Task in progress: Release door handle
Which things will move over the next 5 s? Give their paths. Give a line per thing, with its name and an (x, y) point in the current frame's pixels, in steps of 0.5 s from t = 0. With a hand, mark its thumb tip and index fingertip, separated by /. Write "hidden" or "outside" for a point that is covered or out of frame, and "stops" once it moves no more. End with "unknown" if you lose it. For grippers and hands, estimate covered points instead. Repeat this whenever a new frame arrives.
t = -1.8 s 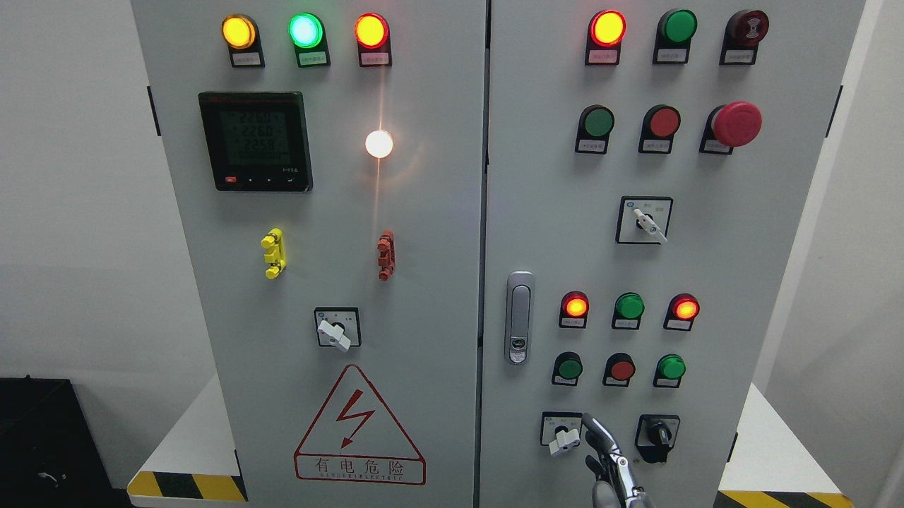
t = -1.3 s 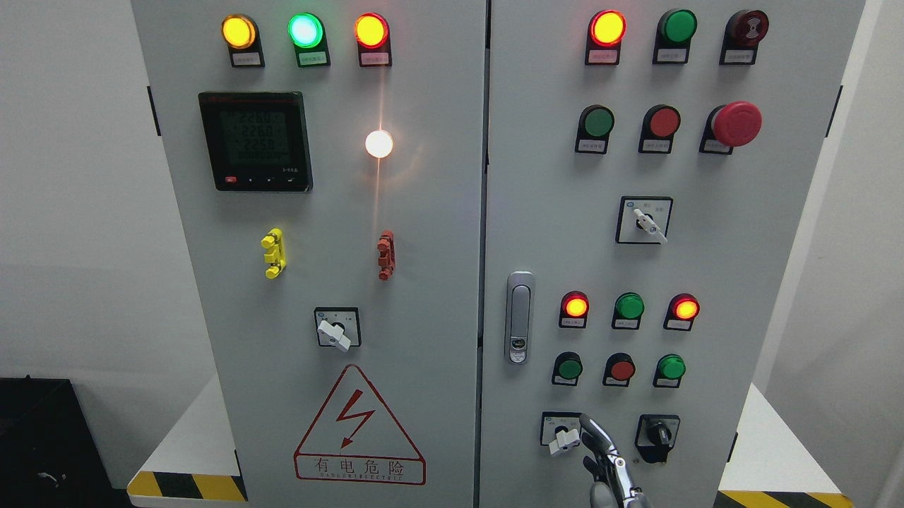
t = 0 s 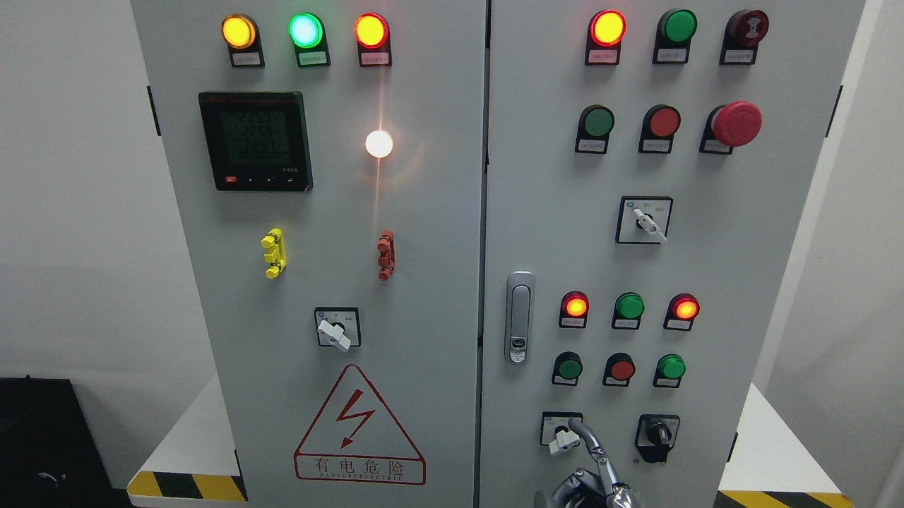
five-fingered robot hand: (540, 494)/(571, 421) (527, 476)/(564, 397) (524, 458)/(558, 379) (520, 441)/(552, 362) (513, 437)/(541, 360) (504, 433)/(528, 355) (499, 429)/(523, 351) (496, 425)/(519, 348) (497, 420)/(519, 344) stops

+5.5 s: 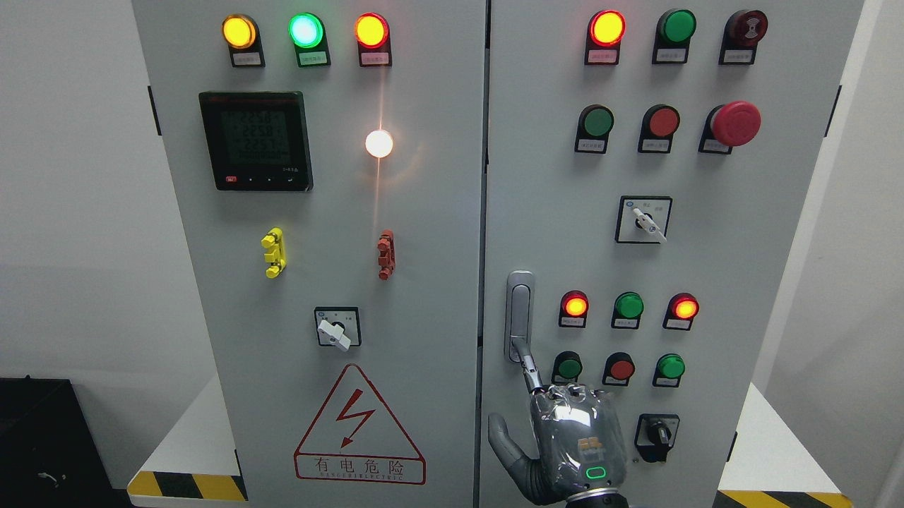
robot's right hand: (529, 425) (529, 427) (529, 429) (529, 432) (529, 435) (528, 436) (528, 436) (528, 437) (528, 438) stops

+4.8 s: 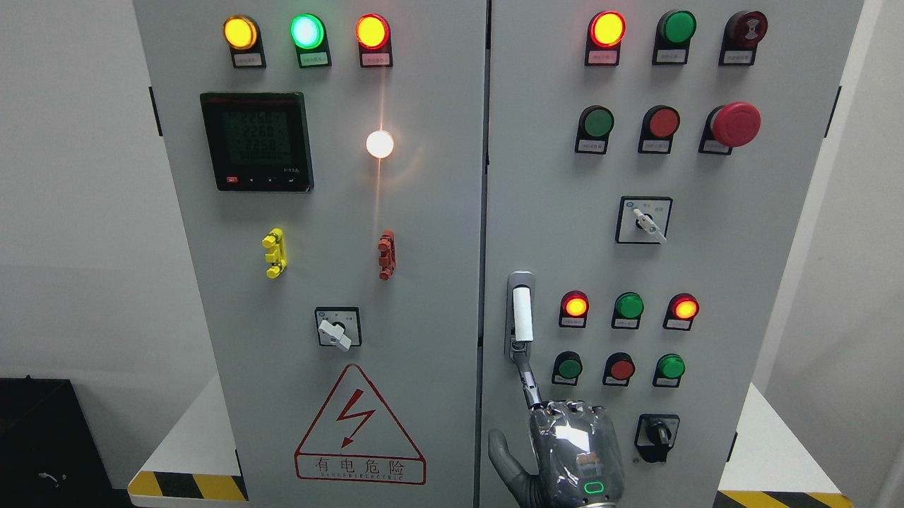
five-fingered robot hand: (496, 432)/(518, 354) (496, 432)/(519, 354) (496, 432)/(520, 354) (496, 430)/(520, 354) (496, 426)/(520, 354) (497, 423)/(519, 362) (502, 423)/(526, 398) (503, 423)/(535, 423) (502, 418)/(543, 436) (498, 395)/(544, 411) (495, 372)/(545, 386)

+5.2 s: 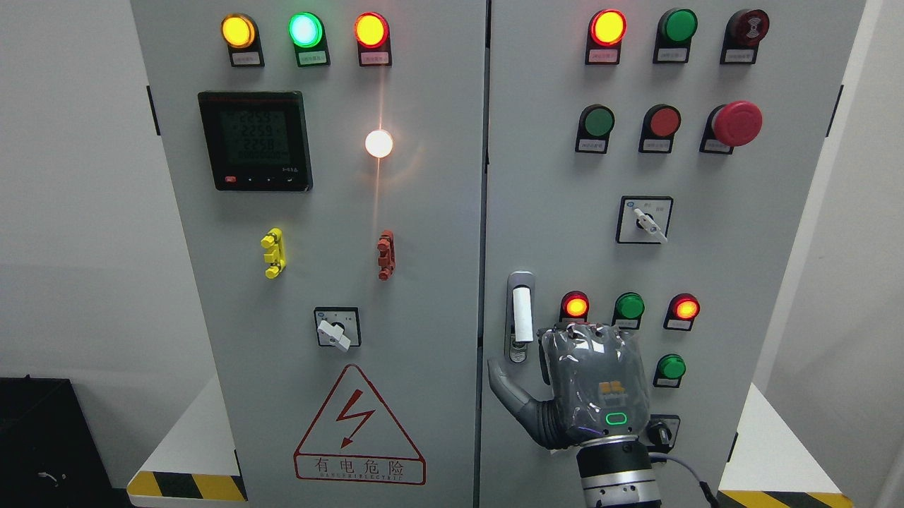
five-fingered robot hand: (493, 363)/(545, 375) (494, 352)/(544, 365) (495, 341)/(543, 355) (497, 334)/(544, 349) (502, 334)/(546, 349) (506, 332)/(548, 351) (508, 332)/(551, 351) (511, 331)/(553, 351) (513, 331)/(555, 350) (515, 330)/(557, 350) (520, 330)/(562, 349)

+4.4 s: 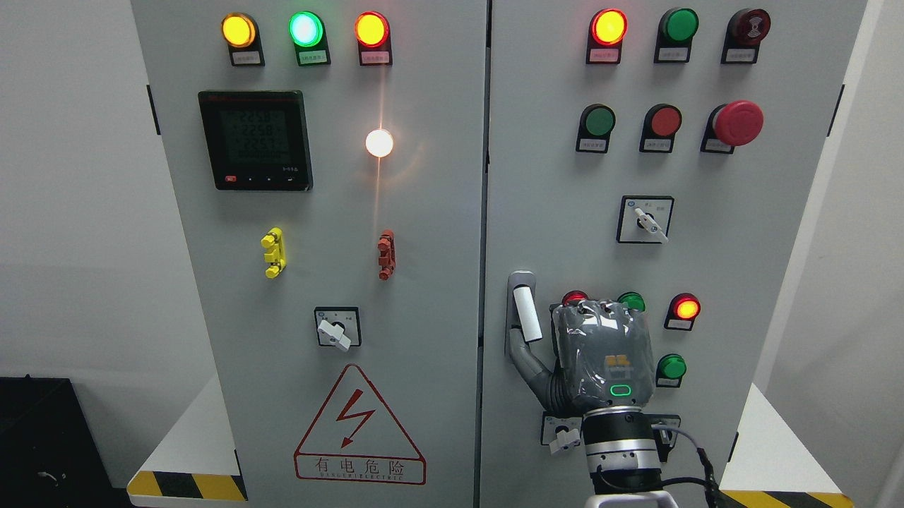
silver door handle: (527, 313) (529, 312) (531, 312) (531, 312) (532, 311) (534, 308) (536, 305) stops
five-fingered robot hand: (514, 330)/(557, 350) (519, 330)/(561, 349) (524, 330)/(566, 349) (528, 332)/(568, 349) (531, 333)/(571, 347) (535, 329)/(575, 345) (540, 325)/(580, 343) (544, 320)/(584, 341) stops

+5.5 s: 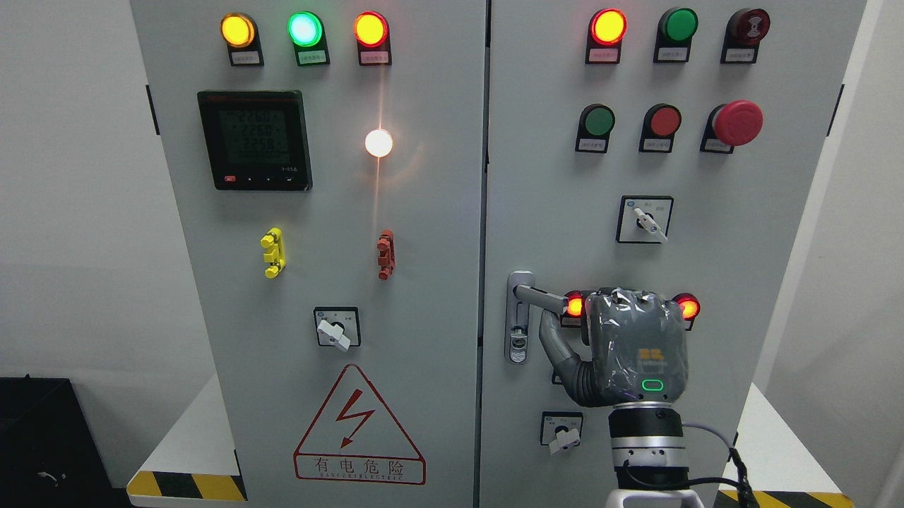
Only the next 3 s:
five-fingered robot hand: (547, 313)/(586, 337) (549, 313)/(589, 337) (556, 346)/(590, 339) (564, 379)/(591, 340) (576, 402)/(602, 340) (597, 408)/(628, 335) (614, 413)/(648, 332)

